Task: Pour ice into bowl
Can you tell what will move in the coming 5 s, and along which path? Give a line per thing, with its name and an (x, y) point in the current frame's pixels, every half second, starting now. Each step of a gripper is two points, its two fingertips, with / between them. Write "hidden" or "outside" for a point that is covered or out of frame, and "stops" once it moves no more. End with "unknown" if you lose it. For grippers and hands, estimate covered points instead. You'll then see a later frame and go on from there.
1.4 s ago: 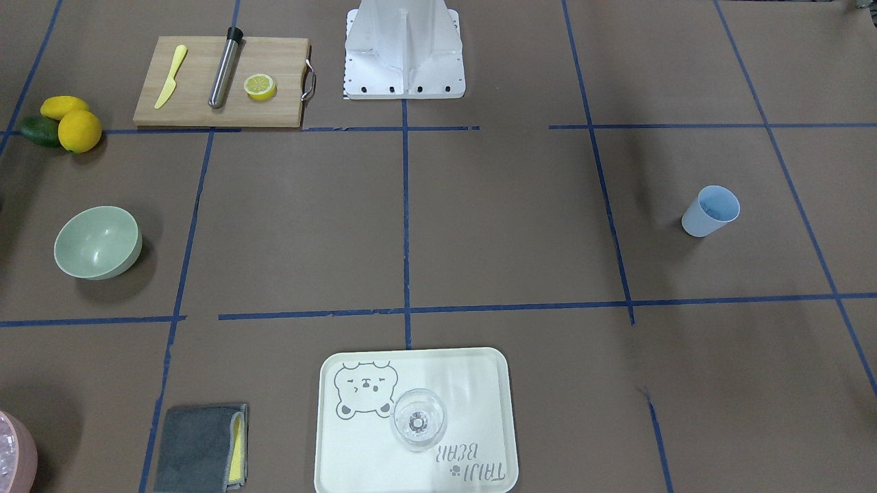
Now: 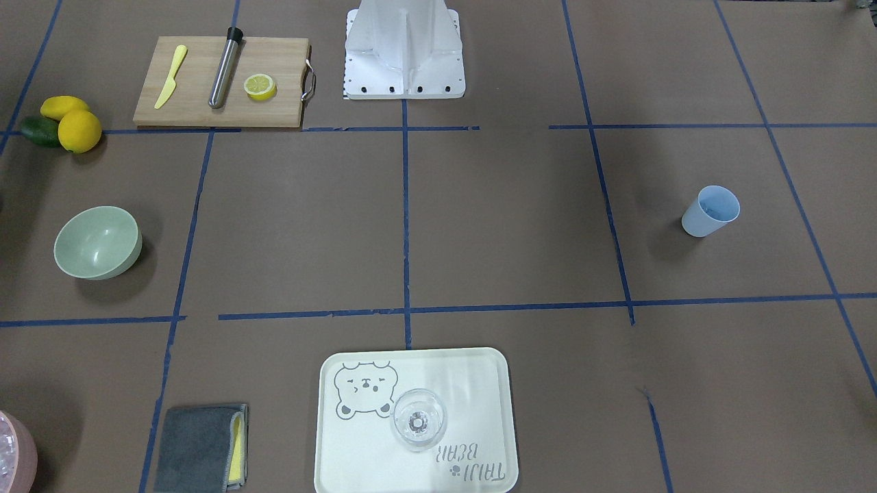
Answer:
light green bowl: (97, 242) (97, 242) (97, 242) (97, 242) (101, 241) (126, 233) (151, 225) (231, 216) (379, 206) (449, 211) (508, 215)
robot's left gripper: outside outside/(859, 131) outside/(825, 127) (875, 141)/(815, 137) (854, 144)/(796, 139) (850, 146)/(792, 141) (818, 154)/(764, 153) (809, 151)/(755, 152) (770, 156)/(721, 158) (738, 164)/(694, 168) (731, 176)/(687, 180)
robot's right gripper: outside outside (64, 232)/(17, 233) (88, 232)/(42, 231) (88, 239)/(45, 238) (88, 243)/(78, 243) (103, 230)/(101, 231) (197, 228)/(196, 228) (349, 206)/(347, 206) (434, 201)/(432, 201) (471, 214)/(469, 214)

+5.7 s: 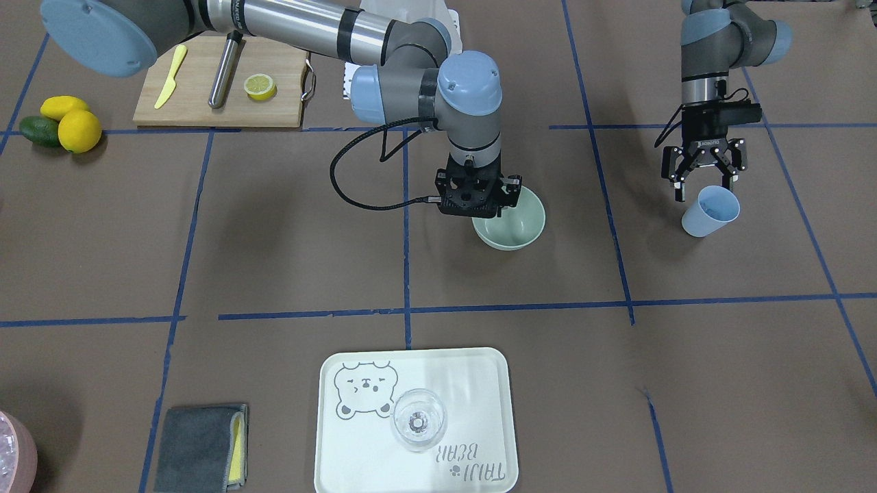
light blue cup: (711, 211) (711, 211) (711, 211) (711, 211) (699, 205) (686, 200) (670, 197) (644, 200) (617, 203) (600, 203) (592, 202)
robot's left gripper: (726, 195)/(682, 200) (721, 209)/(679, 216) (724, 211)/(682, 219) (724, 214)/(685, 221) (723, 218)/(690, 223) (715, 213)/(678, 216) (680, 211)/(639, 211) (655, 220)/(615, 220) (648, 220)/(611, 226) (622, 209)/(589, 218) (615, 202)/(594, 217)
robot's right gripper: (493, 212)/(462, 209) (498, 217)/(451, 212) (483, 216)/(436, 210) (441, 210)/(393, 204) (395, 206)/(347, 203) (372, 201)/(324, 200) (358, 196)/(311, 196) stops

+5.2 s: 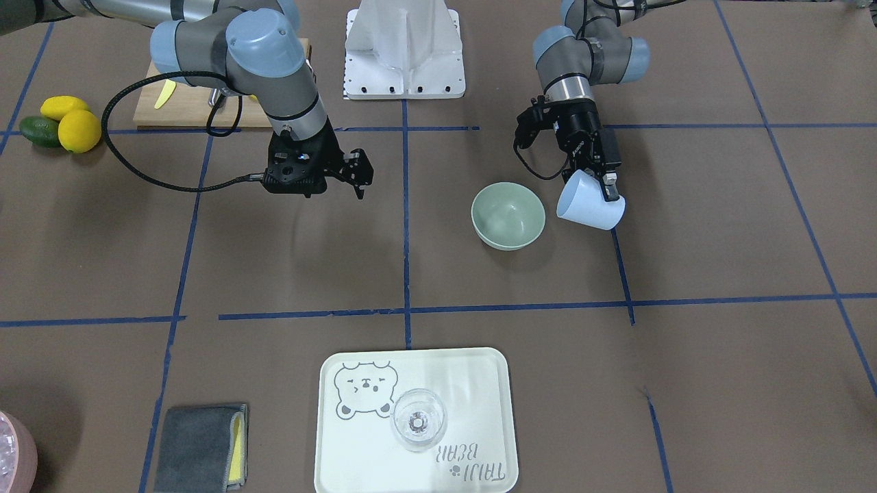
light blue cup: (589, 201) (591, 199) (593, 196) (593, 195) (592, 193) (590, 187) (585, 183) (569, 186) (622, 182) (683, 177) (705, 186)
pile of clear ice cubes: hidden hidden (558, 201) (536, 211) (510, 222) stops
robot's left gripper: (614, 202)/(597, 218) (611, 199)/(604, 215) (610, 194)/(610, 210) (608, 190)/(612, 206) (606, 191)/(610, 206) (607, 184)/(608, 201) (598, 182)/(592, 198) (586, 195)/(574, 201) (628, 198)/(598, 198) (701, 192)/(659, 191) (741, 201)/(701, 199)
robot's right gripper: (358, 195)/(311, 194) (362, 191)/(314, 191) (362, 191)/(314, 191) (362, 191)/(314, 190) (363, 189)/(316, 189) (364, 189)/(317, 188) (365, 188)/(318, 187) (369, 187)/(322, 186) (379, 182)/(332, 182) (403, 173)/(356, 173) (466, 193)/(421, 193)

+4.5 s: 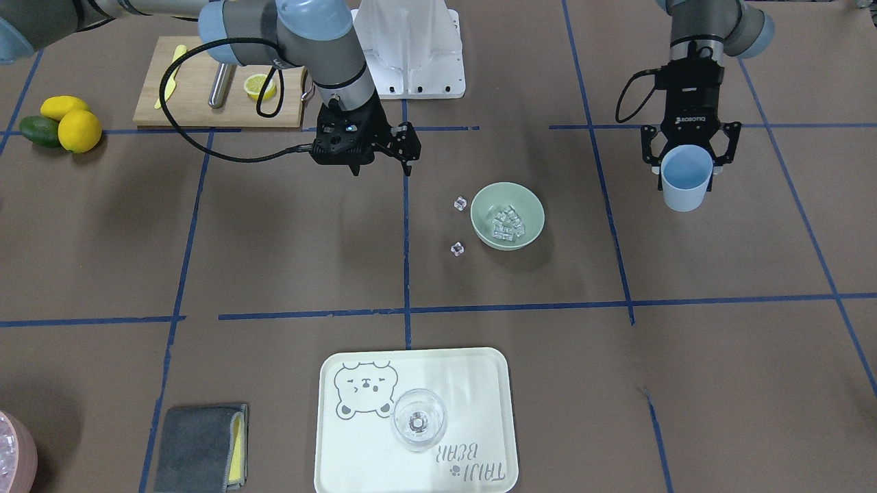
light green bowl: (508, 215) (508, 215) (508, 215) (513, 214) (522, 212) (511, 207) (464, 197) (421, 192) (384, 191) (347, 191) (312, 190)
light blue cup: (685, 177) (705, 186) (725, 196) (732, 202) (729, 205) (727, 209) (730, 216) (729, 220) (722, 218) (716, 216) (714, 215)
pile of clear ice cubes: (504, 223) (504, 223) (504, 223) (509, 223) (517, 223) (506, 220) (460, 211) (419, 205) (384, 205) (349, 204) (316, 203)
robot's left gripper: (703, 192)/(661, 191) (741, 201)/(701, 199) (749, 211)/(711, 209) (742, 212)/(705, 209) (737, 213)/(701, 209) (736, 220)/(702, 218) (740, 226)/(709, 226) (736, 229)/(705, 229) (731, 227)/(699, 227) (732, 219)/(688, 218) (733, 198)/(688, 194)
robot's right gripper: (404, 173)/(357, 173) (468, 194)/(423, 193) (498, 205)/(452, 204) (492, 216)/(462, 214) (483, 217)/(480, 217) (486, 209)/(484, 209) (436, 195)/(433, 195) (368, 194)/(366, 194) (322, 193)/(319, 193) (304, 194)/(302, 194) (291, 199)/(288, 199)

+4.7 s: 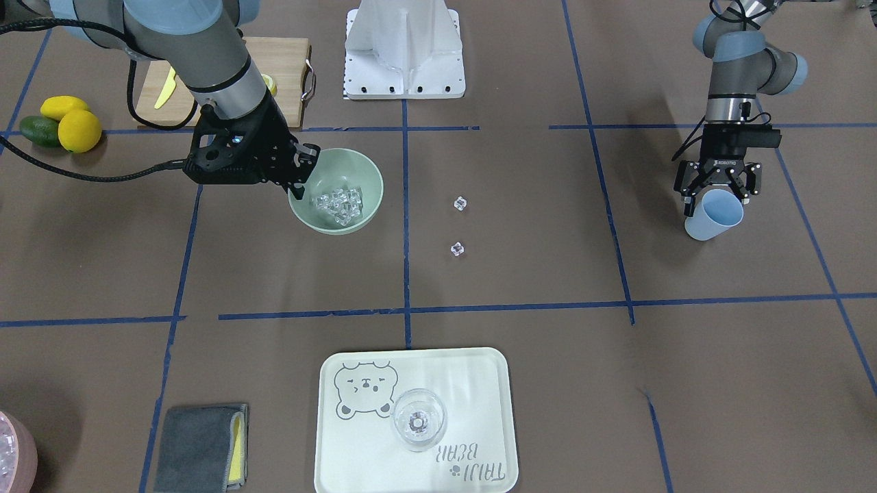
light green bowl: (336, 190) (302, 190) (269, 189) (216, 191) (122, 200) (99, 208) (76, 216) stops
pile of clear ice cubes: (338, 204) (307, 203) (275, 202) (226, 203) (139, 211) (118, 217) (96, 223) stops
robot's left gripper: (734, 216)/(690, 216) (728, 190)/(683, 184) (711, 166)/(665, 159) (750, 183)/(695, 173) (785, 204)/(721, 194) (836, 203)/(766, 190) outside/(812, 195) outside/(839, 197) outside outside outside
robot's right gripper: (300, 195)/(297, 195) (290, 200)/(287, 200) (266, 203)/(264, 203) (189, 193)/(186, 193) (81, 207)/(78, 208) (47, 217)/(44, 217) (52, 221)/(32, 221) (6, 220)/outside outside outside outside

